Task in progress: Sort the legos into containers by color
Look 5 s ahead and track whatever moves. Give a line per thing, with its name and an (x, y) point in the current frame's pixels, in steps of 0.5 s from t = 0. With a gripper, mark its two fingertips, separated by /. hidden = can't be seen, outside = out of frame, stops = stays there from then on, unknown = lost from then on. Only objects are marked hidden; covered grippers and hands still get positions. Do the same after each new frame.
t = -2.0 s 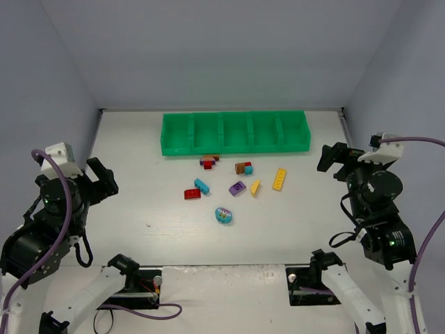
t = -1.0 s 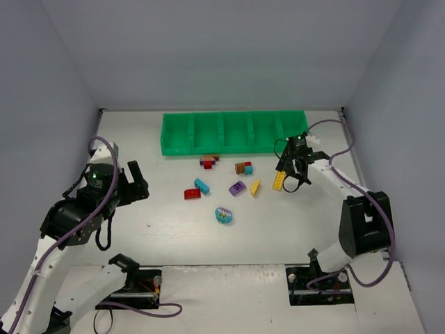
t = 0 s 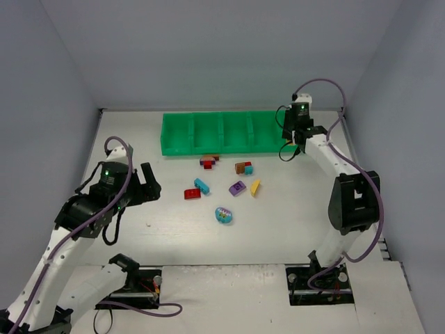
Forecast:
curved yellow brick: (255, 187) (255, 187) (255, 187) (255, 187) (255, 187) hidden (294, 139) stops
robot's left gripper: (138, 192)/(160, 188) (145, 183)/(167, 178) (150, 173)/(172, 169) (154, 170)/(176, 167) (154, 170)/(176, 167) (155, 170)/(177, 168) (154, 171)/(176, 169) (155, 171)/(177, 170) (157, 173)/(178, 171) (154, 177)/(175, 175) (153, 177)/(174, 175)
robot's right gripper: (288, 133)/(293, 133) (285, 126)/(297, 125) (271, 131)/(285, 133) (249, 179)/(260, 183) (256, 185)/(259, 186) (295, 133)/(299, 134) (286, 124)/(300, 126) (258, 136)/(272, 140) (234, 184)/(248, 189) (236, 186)/(239, 188) (241, 157)/(245, 157)

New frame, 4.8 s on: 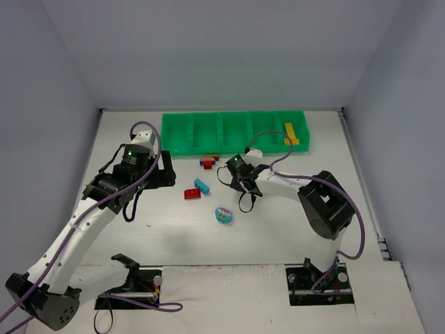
teal oval printed brick: (223, 215) (223, 215) (223, 215) (223, 215) (223, 215) (204, 210) (198, 208) (198, 208) (199, 207) hidden hidden
robot's left gripper: (153, 177)/(174, 175) (152, 179)/(173, 177) (149, 184)/(170, 181) (152, 181)/(174, 179) (156, 171)/(177, 171) (156, 172)/(178, 171) (154, 173)/(175, 172) (152, 188)/(173, 184) stops
robot's right gripper: (237, 185)/(241, 186) (264, 120)/(268, 120) (259, 133)/(271, 131) (250, 143)/(266, 139) (223, 214)/(235, 201) (222, 217)/(223, 217) (219, 165)/(226, 160) (194, 195)/(207, 186) (193, 211)/(204, 205) (200, 177)/(208, 173) (231, 126)/(239, 125)

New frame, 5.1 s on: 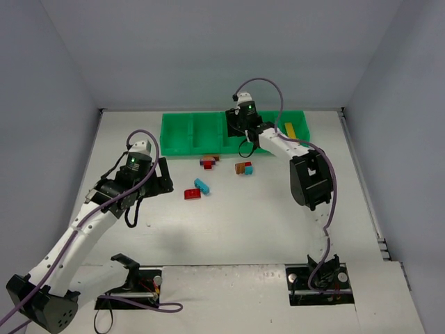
narrow teal brick: (202, 186) (202, 186) (202, 186) (201, 186) hidden hidden (236, 126) stops
robot's left gripper: (150, 188)/(171, 183) (151, 185)/(172, 182) (154, 184)/(175, 181) (153, 184)/(174, 181) (153, 184)/(174, 182) (167, 185)/(187, 185) (185, 187)/(204, 186) (189, 192)/(208, 192) (193, 181)/(207, 194) (199, 194)/(201, 197) (182, 149)/(186, 151)
robot's right gripper: (228, 129)/(238, 127) (218, 141)/(232, 136) (194, 185)/(204, 176) (199, 188)/(201, 187) (224, 141)/(227, 139) (235, 126)/(246, 123) (242, 132)/(254, 129) (256, 143)/(269, 140) (258, 154)/(271, 151) (260, 158)/(273, 155) (260, 160)/(273, 157)

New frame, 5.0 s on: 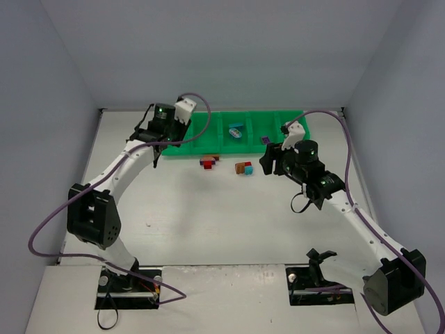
small square red brick: (207, 165) (207, 165) (207, 165) (207, 165) (207, 165) (207, 165) (207, 165) hidden hidden (211, 175) (210, 176)
curved purple printed brick: (207, 161) (207, 161) (207, 161) (207, 161) hidden hidden hidden (204, 169) (213, 166) (215, 173) (215, 175)
flat brown brick: (211, 158) (211, 158) (211, 158) hidden hidden hidden (211, 158) (206, 166) (217, 166) (220, 173) (220, 176)
robot's left gripper: (180, 134)/(184, 137) (176, 120)/(181, 121) (174, 118)/(190, 122) (205, 150)/(223, 153) (202, 168)/(219, 168) (204, 167)/(212, 166) (207, 165)/(211, 164) (198, 173)/(202, 174) (206, 166)/(209, 170) (209, 170)/(211, 174) (207, 172)/(210, 177)
robot's right gripper: (260, 160)/(273, 157) (261, 164)/(274, 161) (257, 170)/(270, 168) (257, 170)/(270, 168) (258, 170)/(270, 168) (258, 171)/(271, 168) (259, 171)/(271, 169) (250, 171)/(263, 167) (222, 166)/(235, 161) (211, 171)/(223, 167) (211, 169)/(215, 168)

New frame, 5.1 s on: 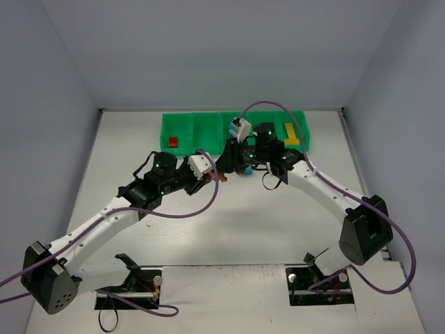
small square red brick: (210, 177) (210, 175) (204, 172) (196, 168) hidden (178, 145) (178, 145) hidden hidden hidden hidden
curved purple printed brick: (215, 175) (215, 173) (225, 164) (237, 152) (247, 156) (250, 158) (239, 156) (227, 163) (222, 170) stops
flat brown brick: (220, 176) (220, 173) (229, 164) (241, 152) (251, 157) (254, 159) (243, 159) (233, 165) (228, 170) stops
robot's left gripper: (207, 172)/(210, 177) (207, 169)/(209, 173) (208, 169)/(211, 173) (195, 169)/(199, 172) (175, 126)/(179, 127) (172, 130)/(185, 130) (207, 137)/(219, 138) (213, 155)/(221, 165) (218, 161)/(222, 174) (222, 167)/(224, 176) (222, 171)/(222, 175)
robot's right gripper: (212, 169)/(215, 169) (209, 171)/(215, 170) (213, 170)/(217, 169) (235, 154)/(239, 153) (246, 160)/(250, 158) (249, 162)/(254, 161) (239, 162)/(244, 159) (228, 170)/(230, 166) (225, 176)/(226, 171) (223, 177)/(223, 172) (222, 179)/(222, 173)

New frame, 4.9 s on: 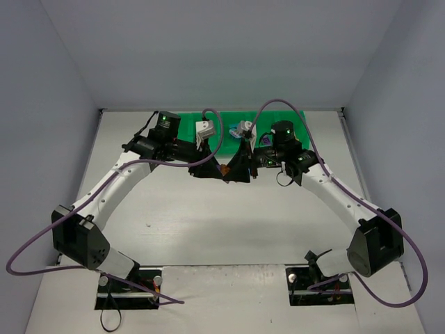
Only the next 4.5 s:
curved purple printed brick: (222, 172) (215, 173) (215, 174) (214, 176) (209, 185) (191, 179) (186, 176) (194, 168) (207, 151) (214, 153)
flat brown brick: (227, 171) (222, 173) (221, 174) (220, 174) (223, 163) (216, 136) (205, 133) stops
robot's left gripper: (222, 171)/(223, 175) (215, 171)/(216, 175) (214, 172)/(215, 176) (214, 174)/(214, 178) (208, 185)/(209, 188) (184, 175)/(187, 178) (178, 175)/(182, 177) (188, 168)/(192, 170) (204, 150)/(207, 151) (212, 154)/(215, 155)
robot's right gripper: (222, 178)/(222, 173) (223, 184)/(223, 174) (222, 185)/(222, 178) (221, 185)/(222, 180) (225, 176)/(226, 171) (213, 142)/(217, 139) (199, 139)/(210, 136) (212, 145)/(220, 139) (212, 161)/(221, 148) (210, 161)/(217, 147)

